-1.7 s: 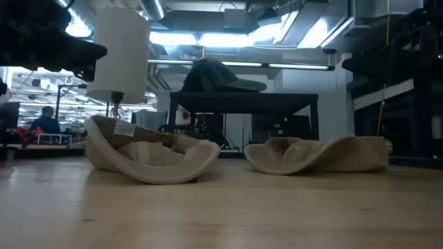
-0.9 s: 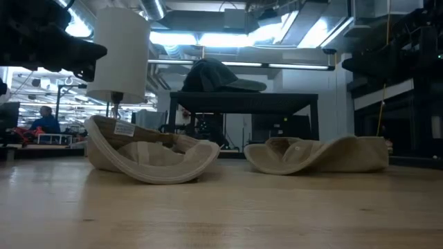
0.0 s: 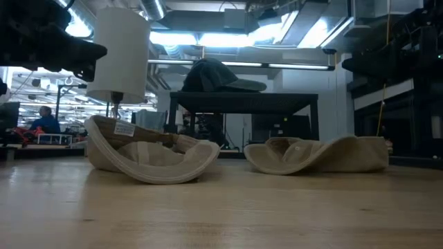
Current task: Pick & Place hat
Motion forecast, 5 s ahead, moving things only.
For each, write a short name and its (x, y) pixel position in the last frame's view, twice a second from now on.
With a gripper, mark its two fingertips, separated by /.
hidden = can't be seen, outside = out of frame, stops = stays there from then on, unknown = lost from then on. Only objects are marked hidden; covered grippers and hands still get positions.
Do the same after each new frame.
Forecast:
dark green cap stack: (218, 77) (218, 77) (218, 77) (218, 77) (218, 77) (218, 77) (187, 78) (136, 112) (90, 127) (69, 133) (69, 133)
beige cap with white label: (150, 151) (150, 151) (150, 151) (150, 151) (150, 151) (150, 151) (150, 151) (150, 152) (144, 155) stops
robot's right gripper: (344, 68)/(342, 69) (343, 59)/(342, 62) (337, 48)/(335, 51) (301, 35)/(300, 37) (274, 44)/(276, 43) (263, 95)/(265, 96) (228, 80)/(228, 81) (220, 55)/(219, 57) (248, 49)/(246, 52) (282, 44)/(278, 48) (315, 49)/(312, 54)

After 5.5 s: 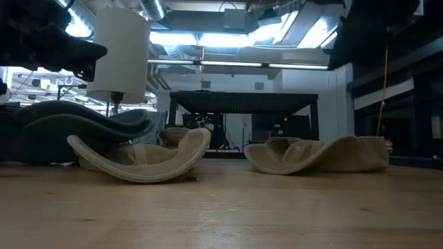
tan baseball cap: (318, 156) (318, 156) (318, 156) (318, 155) (320, 151) (307, 124) (278, 82) (282, 72) (268, 67) (246, 60) (238, 54)
robot's left gripper: (104, 51)/(104, 51) (105, 51)/(104, 51) (104, 51)/(104, 51) (105, 51)/(104, 51) (104, 51)/(104, 51) (105, 51)/(104, 51) (105, 51)/(104, 51) (105, 44)/(104, 44) (108, 37)/(107, 37) (113, 43)/(106, 37) (162, 40)/(151, 42)
robot's right gripper: (339, 64)/(337, 70) (374, 118)/(369, 120) (345, 119)/(329, 116) (328, 166)/(313, 150) (304, 152)/(303, 151) (264, 77)/(264, 77) (244, 21)/(244, 21) outside outside outside outside

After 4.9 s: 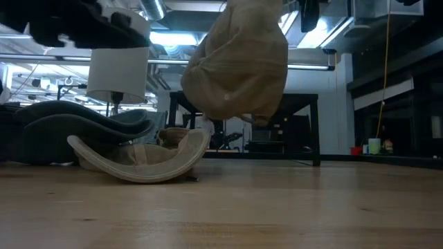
tan baseball cap: (238, 54) (239, 55) (239, 56) (239, 57) (231, 43) (219, 20) (195, 14) (201, 17) (219, 22) (243, 29) (241, 36)
robot's left gripper: (150, 42)/(138, 43) (196, 44)/(185, 51) (216, 67)/(206, 80) (217, 72)/(211, 81) (210, 67)/(209, 69) (187, 2)/(187, 4) outside outside outside outside outside
robot's right gripper: outside outside outside outside outside outside outside/(261, 11) outside/(264, 20) outside outside outside

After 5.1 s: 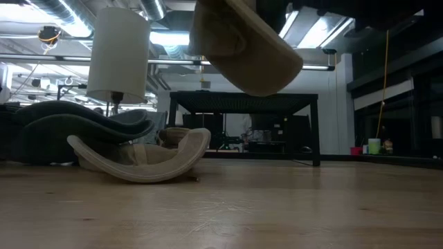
tan baseball cap: (240, 38) (231, 39) (226, 35) (238, 29) (259, 33) (268, 47) (272, 61) (275, 76) (271, 81) stops
robot's right gripper: outside outside/(200, 1) outside outside (244, 15)/(245, 16) (265, 46)/(266, 47) (264, 71)/(265, 72) (263, 73)/(269, 74) (249, 56)/(265, 62) (243, 41)/(262, 48) (269, 35)/(274, 40)

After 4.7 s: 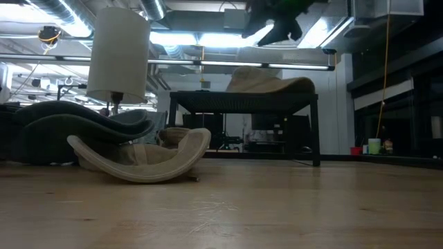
robot's right gripper: (243, 35)/(257, 42) (285, 35)/(287, 41) (296, 37)/(295, 45) (319, 47)/(318, 41) (311, 67)/(309, 56) (314, 80)/(313, 69) (331, 77)/(332, 65) (324, 79)/(325, 67) (315, 74)/(316, 64) (309, 84)/(309, 74) (303, 87)/(303, 81)

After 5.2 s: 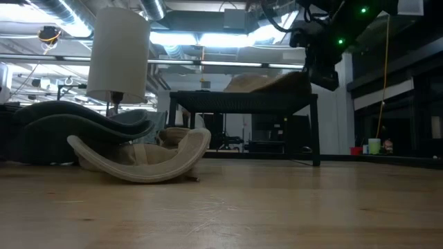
tan baseball cap: (267, 84) (267, 78) (263, 68) (263, 75) (271, 78) (275, 81) stops
robot's right gripper: (299, 82)/(299, 81) (298, 76)/(298, 75) (295, 50)/(295, 49) (290, 59)/(290, 59) (304, 71)/(305, 70) (300, 70)/(301, 65) (272, 39)/(276, 41) (263, 54)/(275, 57) (257, 70)/(272, 75) (254, 85)/(269, 89) (258, 87)/(269, 91)

